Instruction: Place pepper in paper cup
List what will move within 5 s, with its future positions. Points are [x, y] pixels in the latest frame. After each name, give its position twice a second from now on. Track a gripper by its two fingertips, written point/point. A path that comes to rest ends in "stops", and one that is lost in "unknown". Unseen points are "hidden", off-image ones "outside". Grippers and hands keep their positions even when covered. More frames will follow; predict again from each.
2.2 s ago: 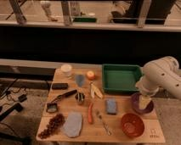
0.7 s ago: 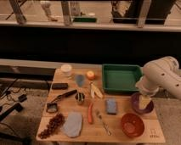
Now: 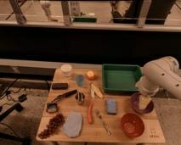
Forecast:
robot's right gripper: [141, 106]/[136, 85] [141, 106]/[136, 85] [142, 106]/[136, 86] [141, 106]/[135, 86] [142, 107]/[133, 86] [142, 107]/[131, 86] [142, 107]/[129, 87] [143, 108]/[129, 88] [143, 107]/[128, 89] [144, 107]/[126, 92] [144, 107]/[126, 92]

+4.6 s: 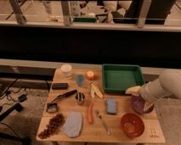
robot's right gripper: [144, 107]/[126, 92] [144, 107]/[126, 92] [143, 107]/[125, 92] [138, 107]/[119, 94] [130, 107]/[111, 95] [121, 105]/[103, 95] [113, 108]/[94, 99] [112, 108]/[93, 100] [108, 109]/[88, 103] [98, 108]/[77, 106] [95, 108]/[75, 108]

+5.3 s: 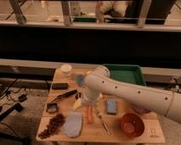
robot's right gripper: [95, 108]/[74, 111] [94, 109]/[74, 111] [93, 109]/[73, 112] [91, 109]/[72, 112] [93, 109]/[73, 112] [94, 108]/[75, 112] [94, 108]/[76, 112] [95, 107]/[77, 111] stops

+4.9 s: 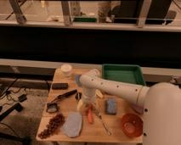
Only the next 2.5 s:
robot's right gripper: [96, 107]/[78, 112] [95, 108]/[79, 112] [93, 109]/[81, 112] [92, 109]/[81, 112] [89, 109]/[85, 110] [89, 110]/[87, 110]

